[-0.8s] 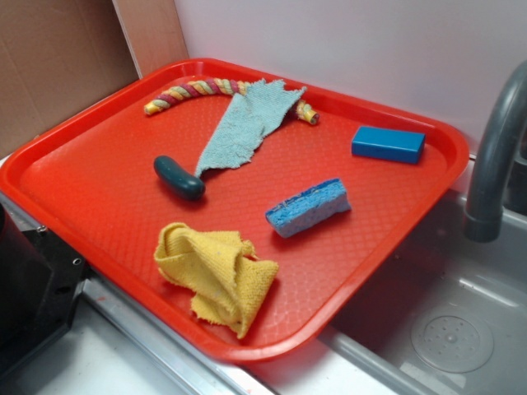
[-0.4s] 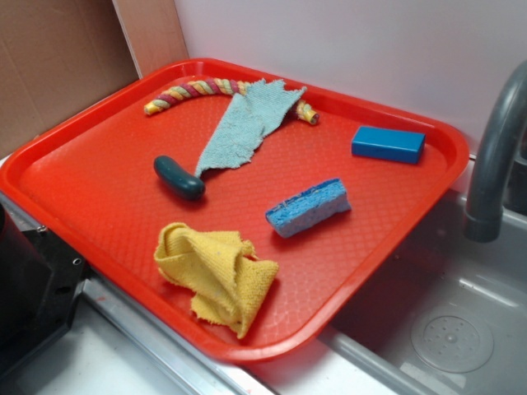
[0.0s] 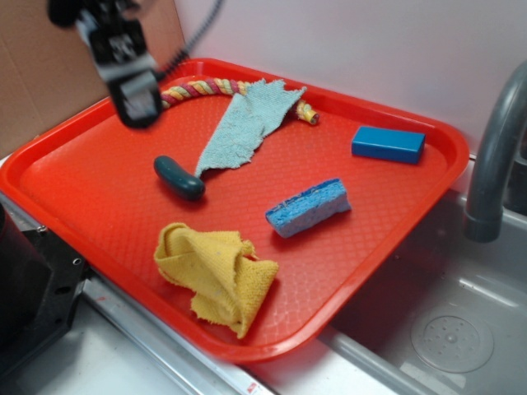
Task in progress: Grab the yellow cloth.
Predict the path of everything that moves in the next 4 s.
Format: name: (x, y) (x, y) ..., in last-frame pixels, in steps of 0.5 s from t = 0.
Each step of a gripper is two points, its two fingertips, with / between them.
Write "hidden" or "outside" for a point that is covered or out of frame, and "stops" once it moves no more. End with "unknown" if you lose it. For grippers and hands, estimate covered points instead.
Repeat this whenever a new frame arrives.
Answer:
yellow cloth: (217, 276) (217, 276) (217, 276) (219, 278) (221, 274) (212, 250) (159, 184) (107, 118) (54, 53)
robot's right gripper: (133, 95)/(153, 127) (170, 129)/(179, 162) (202, 189)/(184, 250) (208, 244)/(170, 308) (247, 263)/(224, 301) (216, 252)/(206, 270) (72, 146)/(72, 161) (20, 88)/(27, 99) (24, 55)/(34, 63)

